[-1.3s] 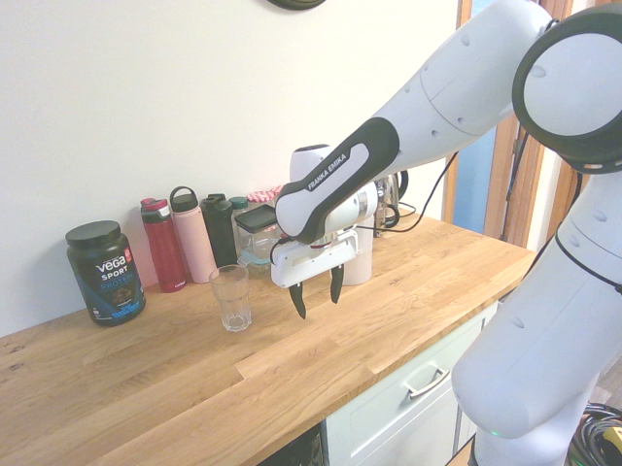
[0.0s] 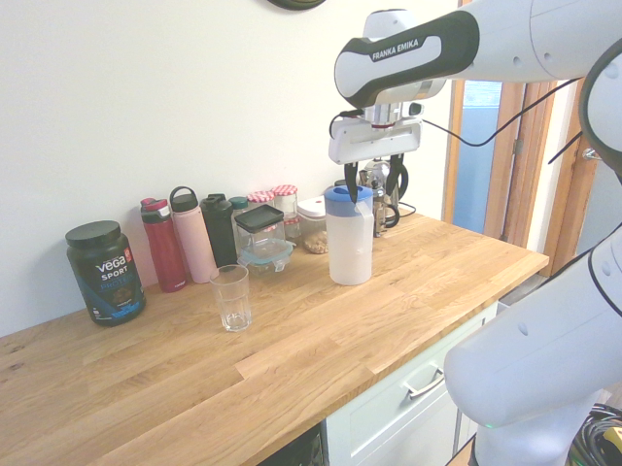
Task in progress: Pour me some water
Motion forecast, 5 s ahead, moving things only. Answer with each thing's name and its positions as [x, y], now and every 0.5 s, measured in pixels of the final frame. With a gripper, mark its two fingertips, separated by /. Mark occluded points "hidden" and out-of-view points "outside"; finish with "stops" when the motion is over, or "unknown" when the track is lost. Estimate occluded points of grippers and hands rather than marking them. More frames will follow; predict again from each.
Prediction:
translucent pitcher with blue lid: [350, 236] [350, 236] [350, 236] [349, 236] [345, 235] [346, 230] [337, 226] [309, 229] [283, 248] [284, 253] [288, 256]
robot gripper: [354, 203]/[388, 196] [355, 223]/[386, 215] [352, 232]/[378, 224] [353, 230]/[372, 225] [354, 229]/[365, 226] [357, 224]/[365, 221] [352, 218]/[359, 215] [331, 217]/[338, 212] [303, 231]/[307, 227] [298, 231]/[301, 227] [295, 231]/[297, 228]

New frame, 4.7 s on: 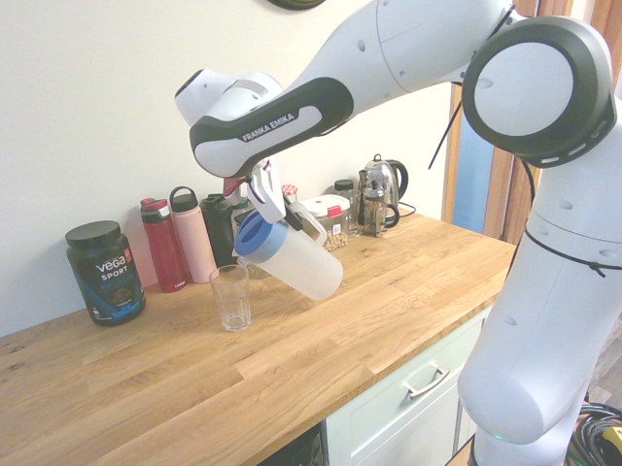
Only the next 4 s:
translucent pitcher with blue lid: [288, 254] [287, 256] [282, 252] [298, 237] [321, 227] [343, 236] [346, 231] [350, 238] [351, 240]
robot gripper: [299, 230]/[301, 226] [293, 232]/[295, 228] [285, 229]/[288, 225] [310, 215]/[313, 211] [339, 208]/[343, 204] [361, 224]/[367, 220] [360, 226]/[368, 223] [364, 231]/[371, 228] [365, 234]/[379, 229]

